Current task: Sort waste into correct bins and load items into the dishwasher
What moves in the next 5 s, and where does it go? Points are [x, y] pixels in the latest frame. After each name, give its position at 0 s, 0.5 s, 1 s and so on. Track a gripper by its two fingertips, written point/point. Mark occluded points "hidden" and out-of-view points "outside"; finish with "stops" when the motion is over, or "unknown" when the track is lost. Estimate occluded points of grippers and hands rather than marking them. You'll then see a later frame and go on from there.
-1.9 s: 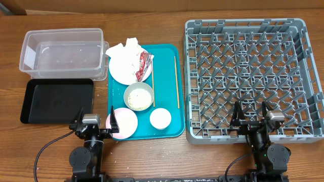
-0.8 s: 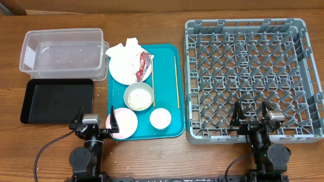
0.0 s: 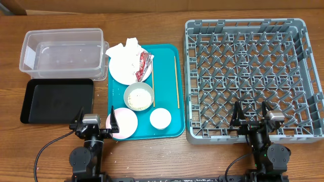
crumpled white napkin: [125, 55] [125, 55] [125, 55] [125, 55] [125, 55] [125, 55] [125, 55] [125, 55] hidden [132, 55] [133, 51]
red and silver wrapper: [144, 66] [144, 66] [144, 66] [144, 66] [144, 66] [144, 66] [144, 66] [144, 67] [144, 68] [141, 67] [144, 74]
robot's left gripper: [84, 107]/[112, 107] [87, 105]/[116, 107] [84, 83]/[114, 86] [101, 50]/[131, 56] [112, 43]/[138, 49] [112, 41]/[137, 46] [116, 40]/[139, 45] [122, 54]/[144, 57] [125, 61]/[146, 64] [131, 62]/[140, 64] [135, 60]/[135, 60]

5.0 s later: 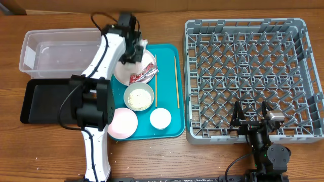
crumpled white napkin: [133, 51] [123, 35] [85, 52] [87, 58] stops
red and silver wrapper: [144, 74] [144, 74] [144, 74] [144, 74] [144, 74] [144, 74] [144, 74] [137, 71] [110, 64] [83, 57] [71, 63]
robot's left gripper: [135, 60]/[135, 60] [121, 43]/[121, 43] [88, 54]/[91, 52] [77, 53]/[100, 46] [129, 51]/[149, 61] [135, 63]/[151, 74] [139, 65]/[151, 75] [143, 71]/[144, 72] [125, 44]/[125, 44] [75, 54]/[88, 50] [71, 53]/[89, 48]

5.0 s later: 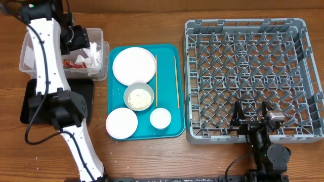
grey bowl: [139, 96] [139, 96] [139, 96] [139, 96] [139, 96] [138, 97] [139, 91] [115, 86] [83, 95] [77, 90] [69, 84]
white rice: [139, 99] [139, 99] [139, 99] [139, 99] [139, 99] [138, 100] [139, 93] [114, 88] [80, 99] [73, 96] [71, 101]
robot's left gripper: [71, 53]/[89, 48] [91, 61]/[110, 59] [142, 82]/[159, 85] [148, 93]/[159, 94] [149, 100]/[159, 102] [153, 102]/[154, 102] [152, 97]/[152, 97] [131, 82]/[131, 82] [94, 89]/[94, 89] [79, 83]/[79, 83] [67, 79]/[67, 79]

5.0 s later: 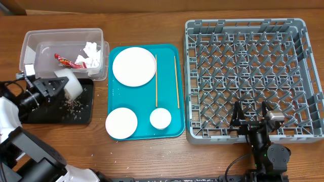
grey bowl: [69, 84] [64, 81] [64, 79] [64, 79] [59, 75] [88, 75] [109, 81] [119, 91] [124, 95] stops
white rice: [71, 101] [65, 105] [66, 104] stops
robot's left gripper: [67, 79]/[67, 79] [61, 78]/[61, 78] [59, 76]/[59, 76] [59, 76]/[59, 76] [56, 72]/[56, 72] [96, 66]/[97, 66] [127, 85]/[127, 85] [132, 92]/[132, 92] [137, 101]/[137, 101] [133, 89]/[142, 92] [150, 91]/[159, 96]

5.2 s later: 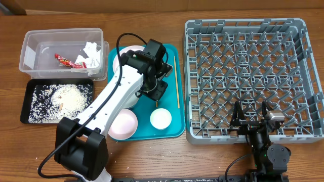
white cup: [160, 119] [160, 119] [160, 119] [160, 119] [160, 119] [160, 119] [160, 119] [160, 119] [160, 119] [160, 119] [163, 100]
robot's left gripper: [152, 92]/[160, 96] [145, 71]/[155, 74] [129, 63]/[139, 66] [127, 61]/[137, 63] [125, 61]/[135, 63] [125, 61]/[135, 63] [128, 71]/[136, 72] [143, 96]/[156, 99] [148, 108]/[160, 111] [151, 112]/[159, 114] [157, 114]/[157, 114]
robot's right gripper: [237, 102]/[263, 101] [237, 102]/[263, 101] [237, 102]/[263, 101] [237, 102]/[263, 101] [237, 101]/[263, 100] [236, 100]/[263, 97] [240, 91]/[270, 85] [228, 78]/[254, 68] [225, 78]/[250, 68] [222, 79]/[246, 69] [222, 79]/[246, 69]

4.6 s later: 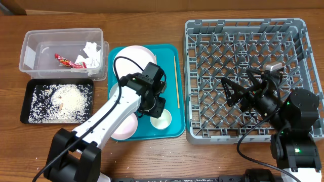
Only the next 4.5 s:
white cup: [160, 119] [163, 97] [160, 78] [159, 72] [167, 75] [172, 78] [173, 76] [175, 74] [187, 67] [199, 59]
robot's left gripper: [152, 111]/[159, 113] [158, 110]/[158, 110] [147, 73]/[148, 73] [149, 70]/[150, 70] [166, 79]/[166, 79] [166, 77]/[166, 77] [166, 77]/[166, 77] [165, 76]/[168, 75] [142, 67]/[147, 65] [121, 71]/[133, 70]
robot's right gripper: [222, 79]/[246, 69] [223, 78]/[245, 69] [207, 66]/[217, 54] [176, 83]/[176, 67] [174, 86]/[173, 69] [174, 85]/[173, 69] [174, 84]/[173, 69] [174, 81]/[174, 69] [187, 66]/[189, 60] [195, 67]/[204, 67]

